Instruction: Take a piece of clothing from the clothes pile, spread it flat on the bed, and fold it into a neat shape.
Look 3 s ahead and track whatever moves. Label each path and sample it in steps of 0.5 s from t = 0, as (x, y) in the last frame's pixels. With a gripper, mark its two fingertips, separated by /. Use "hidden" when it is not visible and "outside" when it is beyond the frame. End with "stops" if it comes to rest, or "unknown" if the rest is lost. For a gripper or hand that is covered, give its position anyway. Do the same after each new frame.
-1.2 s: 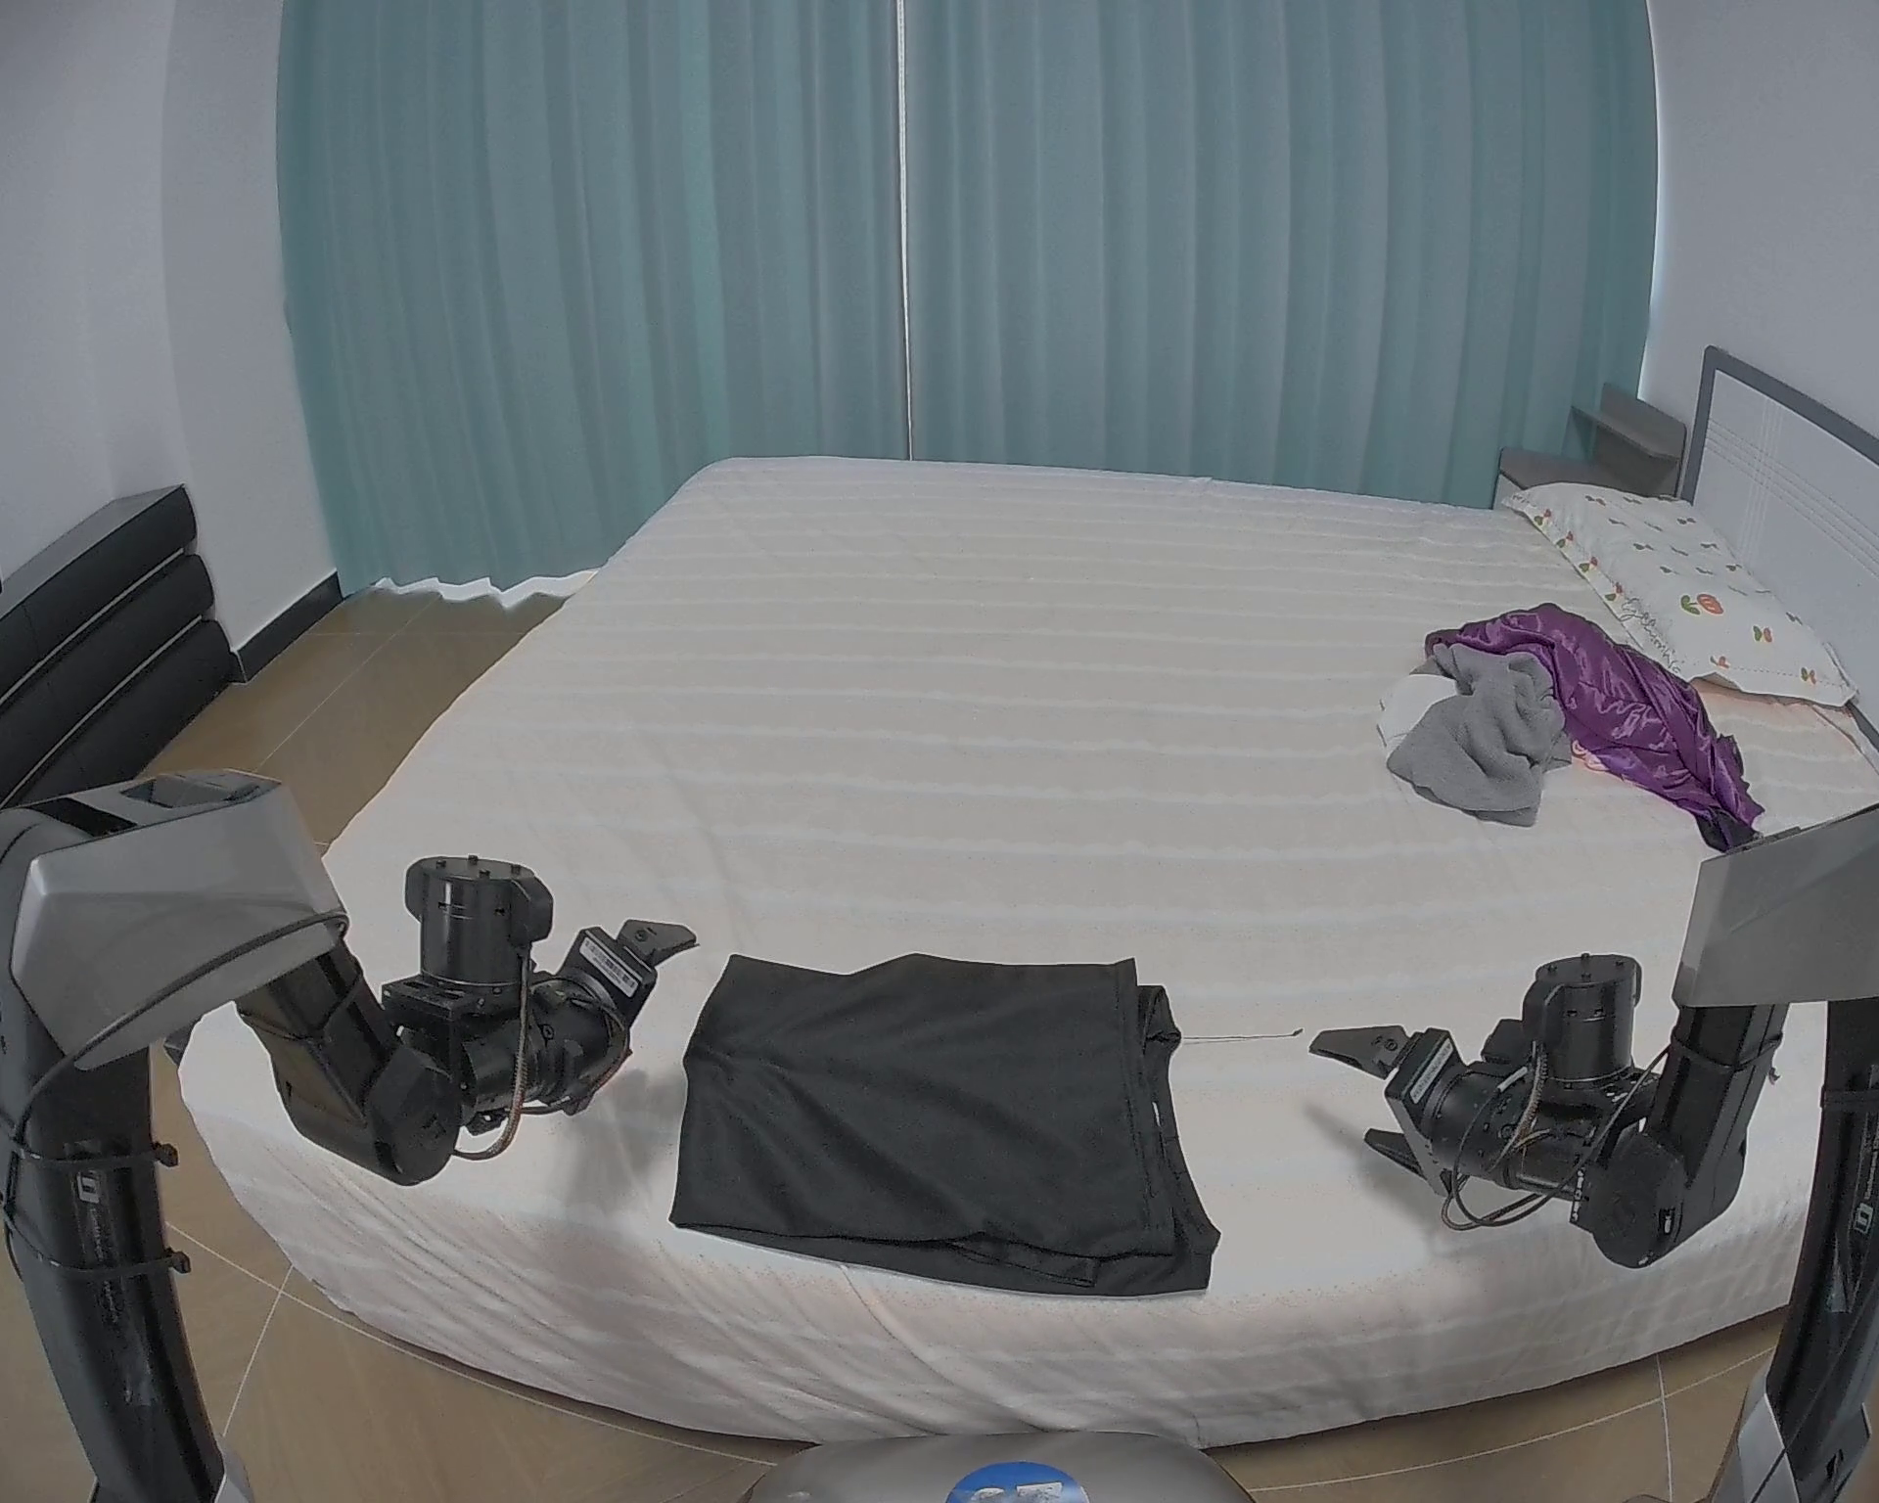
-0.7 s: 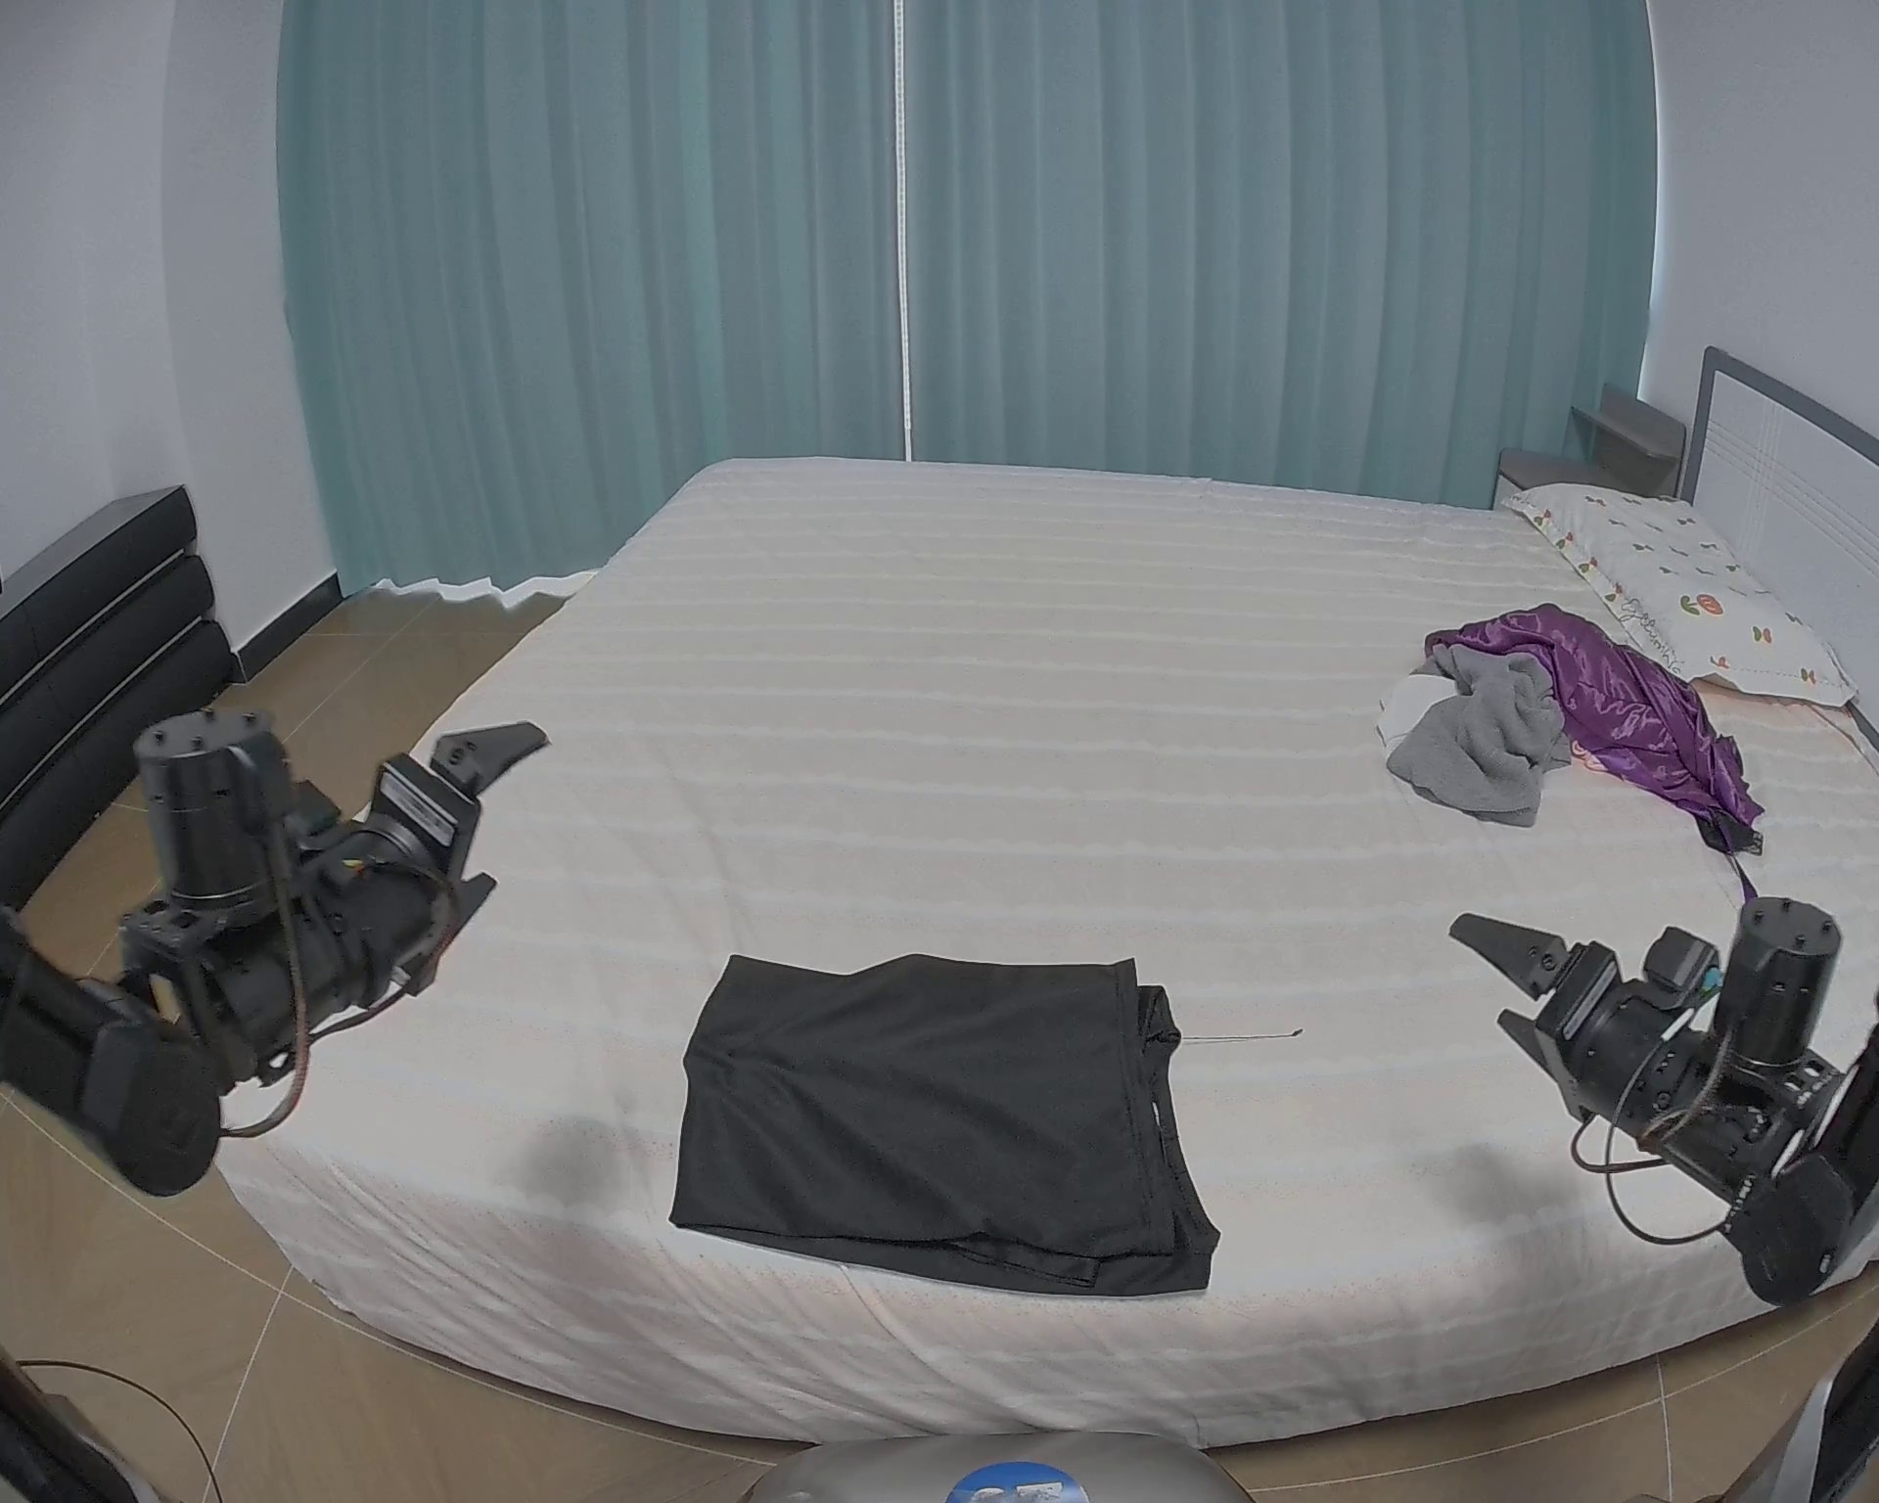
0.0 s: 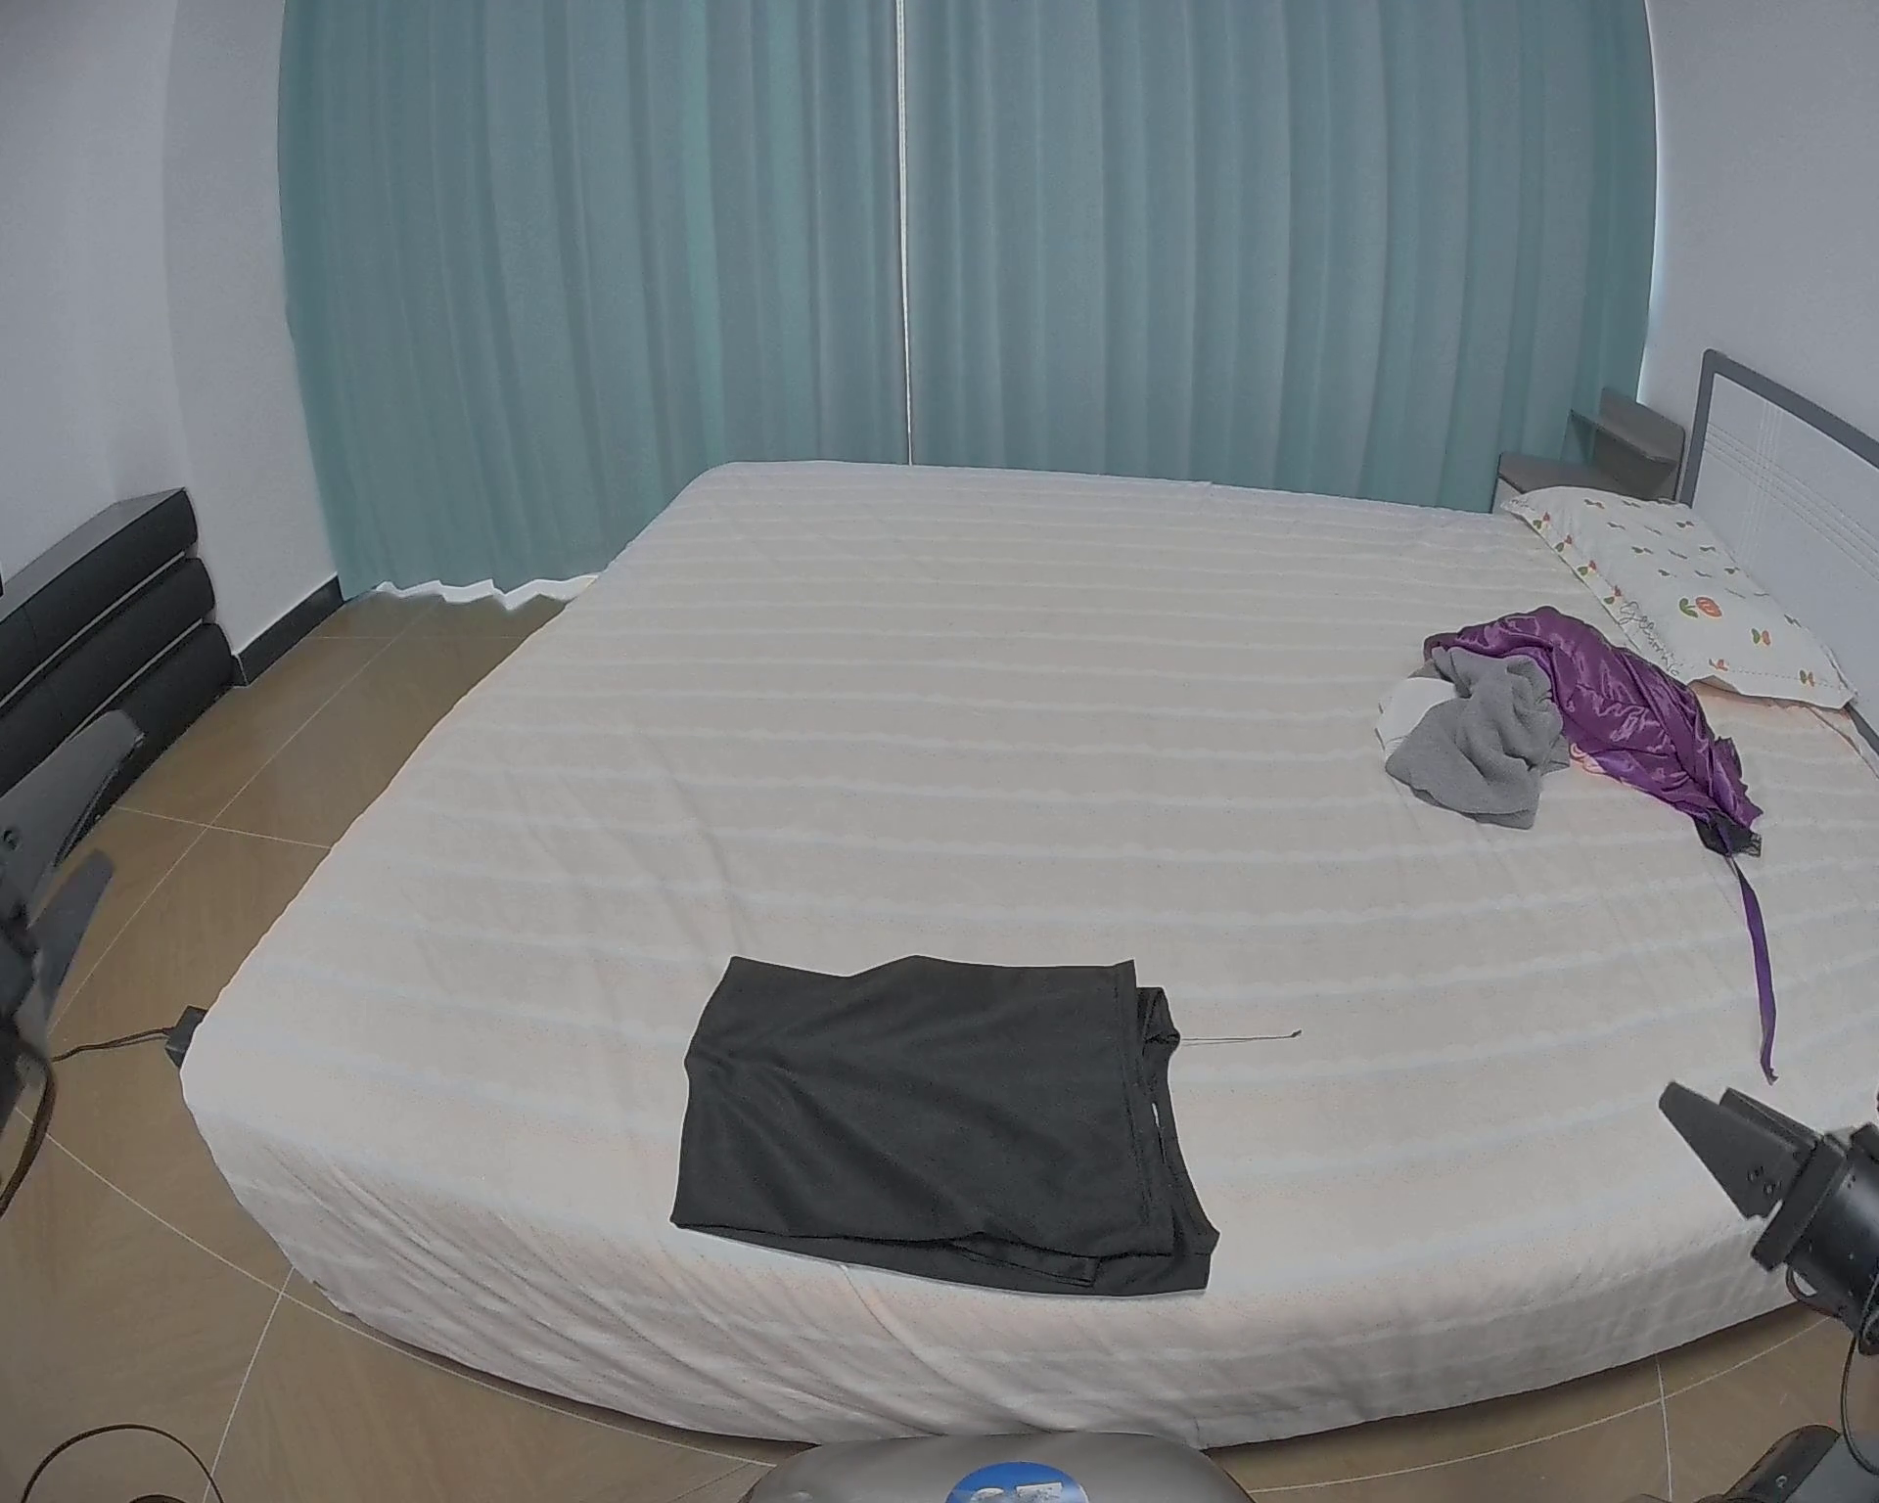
robot's left gripper: (100, 858)/(119, 727) outside outside outside/(30, 1175) (68, 1227)/(199, 1303) (79, 1250)/(203, 1307) (85, 1250)/(216, 1318)
robot's right gripper: (1665, 1088)/(1721, 1098) (1779, 1238)/(1877, 1157) (1808, 1236)/outside (1779, 1250)/outside (1756, 1273)/(1859, 1200) stops

